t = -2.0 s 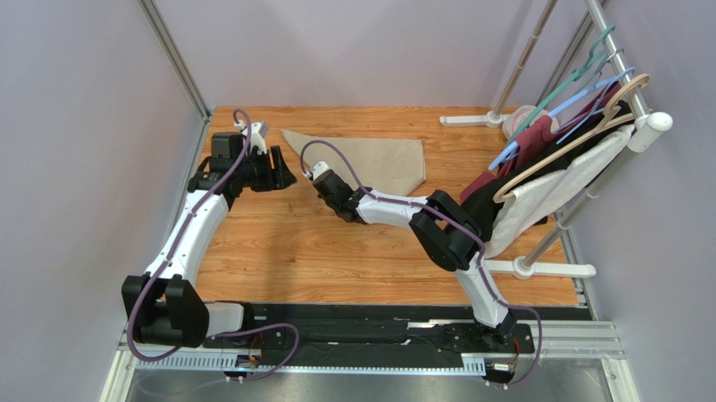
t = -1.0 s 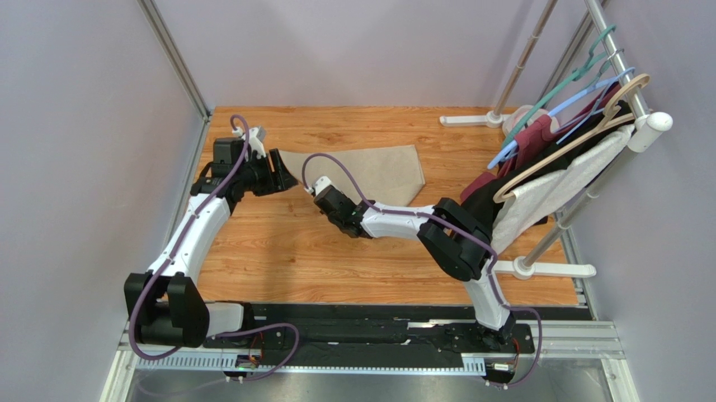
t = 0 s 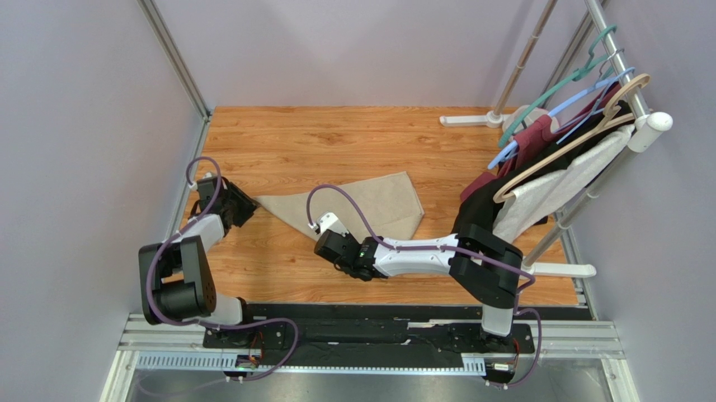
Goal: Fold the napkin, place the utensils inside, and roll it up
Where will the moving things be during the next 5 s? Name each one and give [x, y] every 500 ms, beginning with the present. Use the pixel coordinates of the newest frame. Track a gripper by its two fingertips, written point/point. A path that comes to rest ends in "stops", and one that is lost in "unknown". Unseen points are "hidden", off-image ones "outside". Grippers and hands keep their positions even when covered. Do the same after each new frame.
beige cloth napkin: [357, 212] [357, 212] [357, 212] [357, 213] [358, 216] [362, 220] [371, 221] stops
robot's left gripper: [251, 212]/[258, 204] [254, 204]/[260, 196] [258, 204]/[262, 199] [260, 202]/[260, 202] [259, 195]/[259, 195] [306, 184]/[306, 184] [363, 217]/[363, 217] [383, 248]/[383, 248] [385, 263]/[385, 263] [380, 257]/[392, 272] [352, 229]/[371, 240]
robot's right gripper: [349, 255]/[349, 255] [349, 255]/[349, 255] [348, 256]/[348, 256] [348, 256]/[348, 256] [336, 258]/[349, 247] [383, 237]/[400, 231] [392, 236]/[409, 233] [399, 232]/[416, 230] [399, 232]/[417, 230] [399, 233]/[417, 231] [393, 244]/[408, 241]

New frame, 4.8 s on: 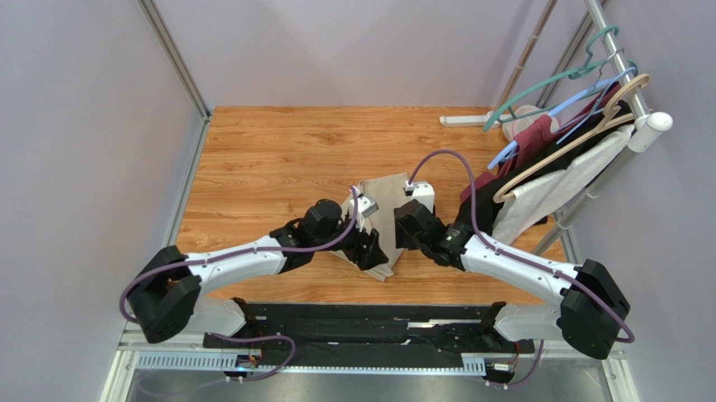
robot's left gripper: [374, 242]/[388, 259] [302, 227]/[321, 223] [314, 232]/[326, 227] [315, 238]/[324, 235] [323, 238]/[324, 237] [325, 236]/[325, 236] [325, 236]/[325, 236] [324, 236]/[326, 235] [303, 229]/[320, 224] [301, 236]/[318, 233] [306, 242]/[324, 239]
robot's right gripper: [399, 235]/[416, 233] [376, 257]/[389, 251] [364, 262]/[376, 254] [359, 259]/[371, 251] [358, 261]/[369, 252] [347, 268]/[357, 255] [351, 264]/[358, 252] [354, 259]/[354, 259] [352, 265]/[352, 265] [350, 260]/[350, 260] [351, 258]/[351, 258]

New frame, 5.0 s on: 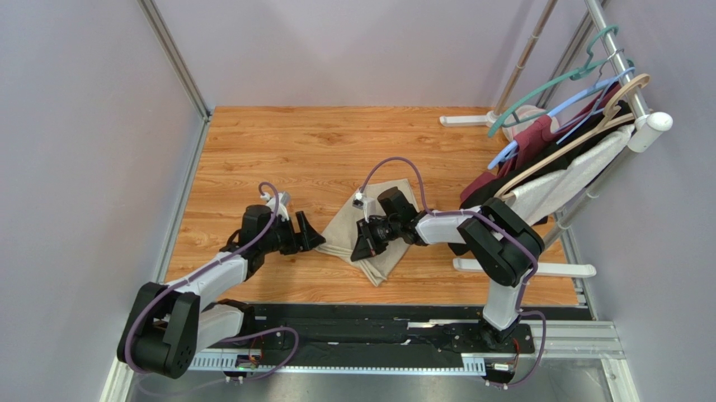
robot's left gripper: [306, 242]/[324, 239] [313, 242]/[329, 236] [322, 246]/[327, 243] [326, 244]/[326, 244] [326, 242]/[326, 242] [326, 242]/[326, 242] [325, 242]/[325, 242] [322, 242]/[328, 239] [299, 231]/[315, 226] [301, 238]/[318, 234] [313, 242]/[329, 242]

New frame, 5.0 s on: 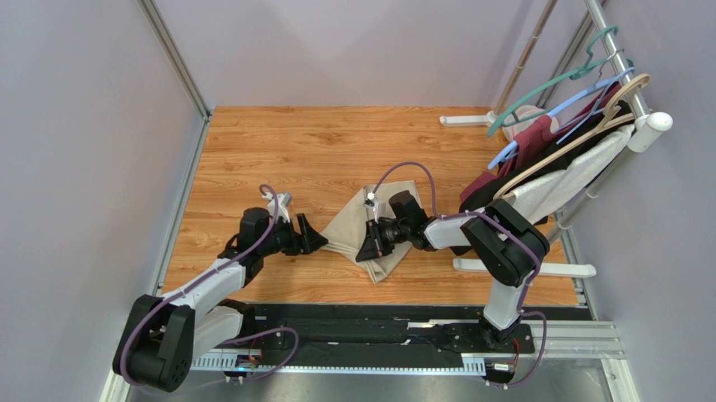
beige cloth napkin: [375, 229] [376, 228] [378, 228] [379, 228] [381, 228] [382, 228] [383, 223] stops
robot's left gripper: [311, 241]/[327, 240] [321, 251]/[337, 249] [329, 247]/[345, 245] [329, 241]/[345, 239] [333, 234]/[348, 232] [337, 231]/[352, 229] [339, 229]/[354, 226] stops
robot's right gripper: [356, 258]/[356, 258] [356, 257]/[356, 257] [356, 257]/[356, 257] [356, 257]/[356, 257] [356, 256]/[356, 256] [355, 256]/[355, 256] [356, 252]/[362, 251] [361, 248]/[372, 241] [367, 271]/[377, 261] [369, 267]/[379, 254] [374, 266]/[381, 258]

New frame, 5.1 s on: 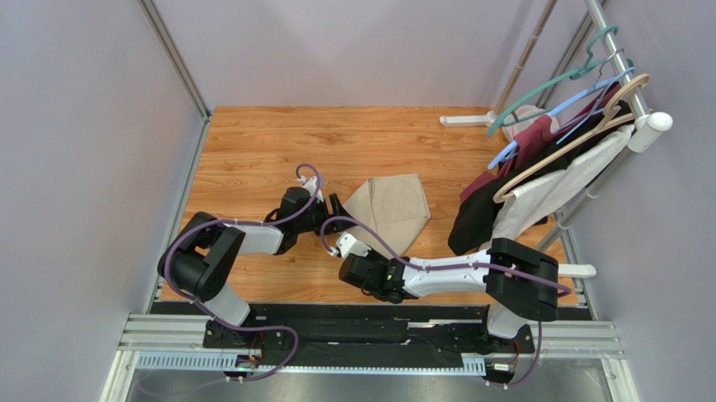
beige cloth napkin: [386, 220] [385, 214] [382, 208] [380, 209] [377, 209] [376, 209] [373, 209] [369, 209] stops
robot's left gripper: [342, 226]/[357, 223] [341, 225]/[357, 223] [337, 223]/[353, 221] [337, 222]/[353, 221] [337, 222]/[352, 220] [337, 222]/[352, 221] [321, 220]/[340, 217] [304, 225]/[322, 223] [303, 223]/[320, 219] [314, 213]/[324, 210] [320, 213]/[320, 213]
robot's right gripper: [378, 262]/[380, 259] [382, 258]/[382, 258] [379, 251]/[379, 251] [368, 255]/[378, 249] [362, 250]/[374, 237] [366, 245]/[371, 240] [362, 242]/[362, 242] [356, 242]/[356, 242] stops

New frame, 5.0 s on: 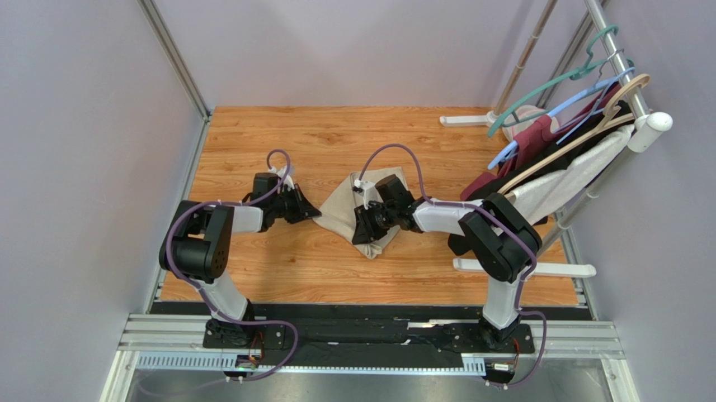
robot's left gripper: [320, 213]/[320, 213] [319, 215]/[319, 215] [319, 216]/[319, 216] [319, 216]/[319, 216] [319, 216]/[319, 216] [302, 205]/[320, 199] [299, 219]/[318, 214] [304, 224]/[320, 218] [312, 221]/[317, 219] [316, 218]/[316, 218] [317, 218]/[317, 218]

